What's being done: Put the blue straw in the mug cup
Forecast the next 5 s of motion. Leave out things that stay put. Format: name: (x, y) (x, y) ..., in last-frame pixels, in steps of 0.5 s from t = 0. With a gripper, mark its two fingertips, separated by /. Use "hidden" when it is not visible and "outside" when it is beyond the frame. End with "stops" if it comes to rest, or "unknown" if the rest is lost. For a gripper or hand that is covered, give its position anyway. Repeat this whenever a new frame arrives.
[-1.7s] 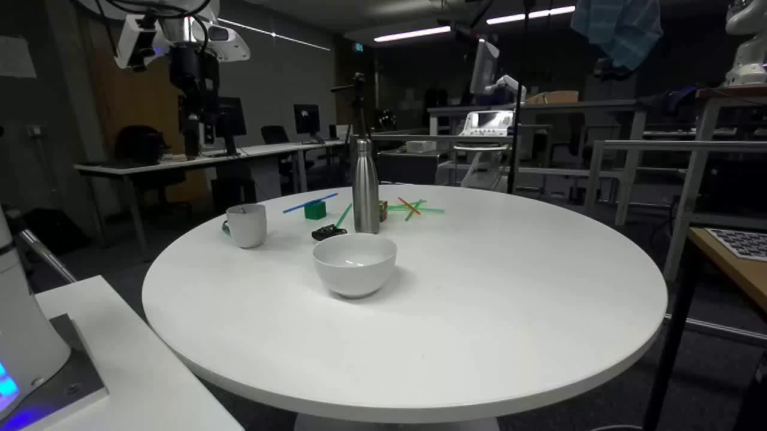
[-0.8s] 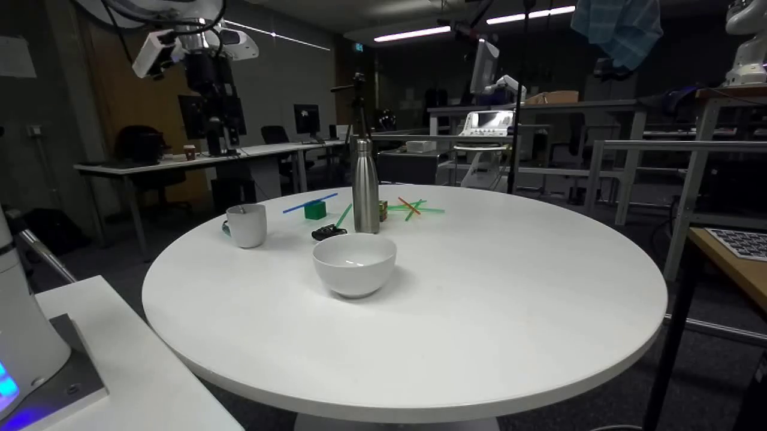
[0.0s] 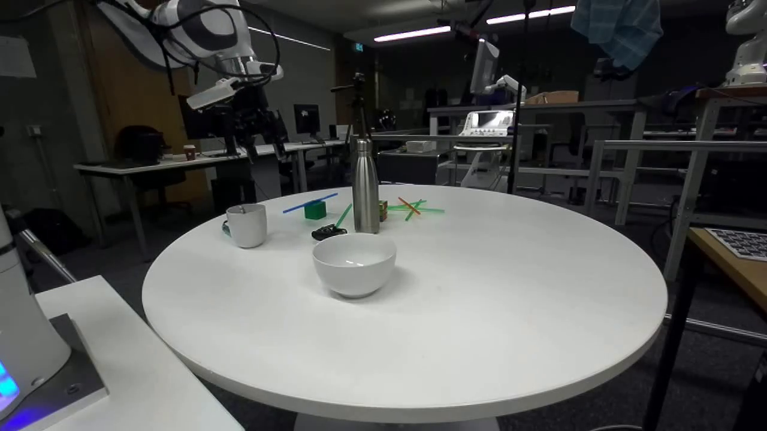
gripper: (283, 159)/(258, 162) (299, 165)/(273, 168) (314, 175)/(289, 178) (321, 181)/(297, 184) (314, 185)/(291, 187) (315, 192)/(292, 195) (311, 206)/(288, 207) (306, 205)/(283, 207) (305, 206)/(282, 208) (304, 211)/(281, 213) (300, 217)/(287, 217)

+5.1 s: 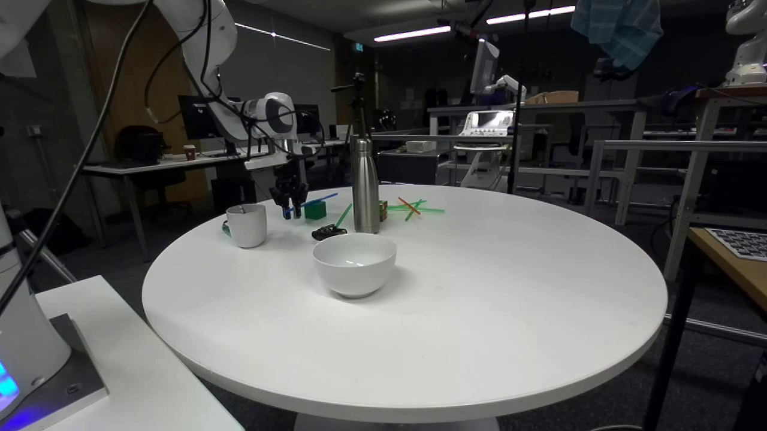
blue straw: (310, 202) (307, 202) (308, 196) (306, 174) (303, 163) (293, 157) (277, 151) (254, 149) (236, 147) (220, 145) (216, 151)
gripper: (298, 217)/(289, 218) (293, 219)/(293, 219) (294, 213)/(294, 213) (294, 191)/(293, 191) (286, 179)/(286, 179) (272, 170)/(271, 170) (254, 160)/(253, 160) (227, 154)/(226, 154) (203, 144)/(203, 144) (184, 137)/(183, 137) (183, 144)/(183, 144)

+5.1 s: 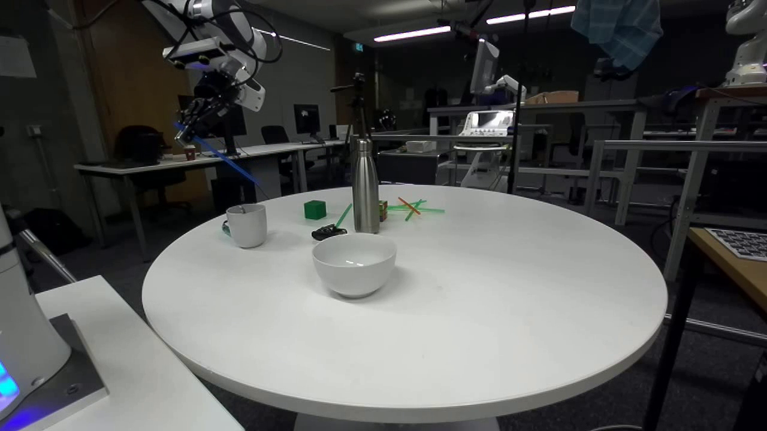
blue straw: (216, 152) (216, 158) (216, 159) (216, 159) (216, 159) (213, 161) (207, 165) (205, 169) (205, 174) (207, 176) (210, 178)
gripper: (183, 145)/(182, 145) (179, 144)/(179, 144) (179, 145)/(179, 145) (179, 145)/(179, 145) (179, 145)/(179, 145) (178, 146)/(177, 146) (167, 145)/(167, 145) (166, 147)/(166, 147) (167, 150)/(167, 150) (172, 155)/(172, 155) (178, 155)/(177, 155)

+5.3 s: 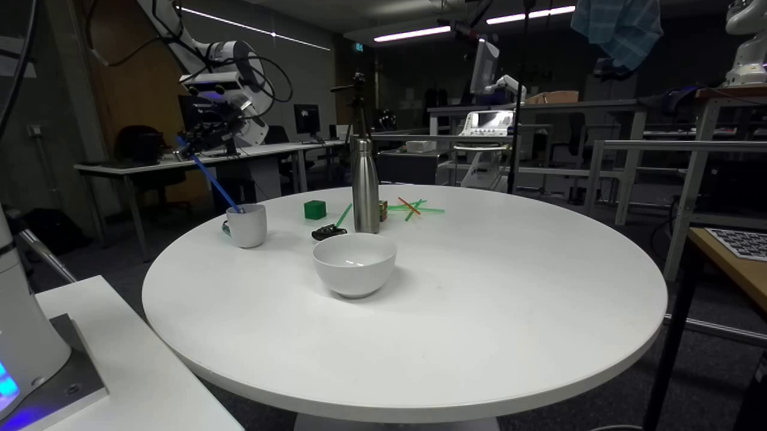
blue straw: (212, 180) (215, 187) (221, 186) (225, 187) (230, 192) (232, 196) (232, 199) (233, 200) (235, 202) stops
gripper: (180, 159)/(180, 159) (183, 167)/(183, 167) (189, 169)/(188, 169) (195, 171)/(194, 171) (201, 176)/(201, 176) (205, 182)/(204, 182) (207, 184)/(206, 184) (208, 187)/(207, 187) (213, 187)/(203, 187) (225, 184)/(196, 185) (230, 181)/(197, 183)

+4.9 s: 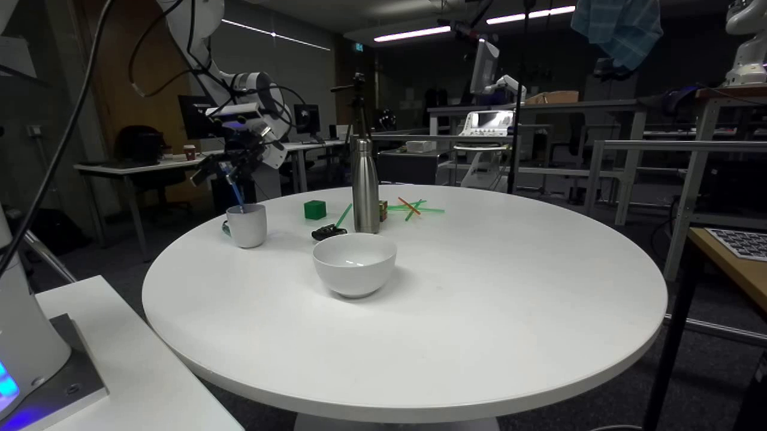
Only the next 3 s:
gripper: (229, 182)/(196, 184) (231, 178)/(199, 180) (231, 157)/(199, 160) (228, 129)/(195, 134) (221, 95)/(187, 101) (211, 72)/(176, 80) (202, 56)/(165, 66)

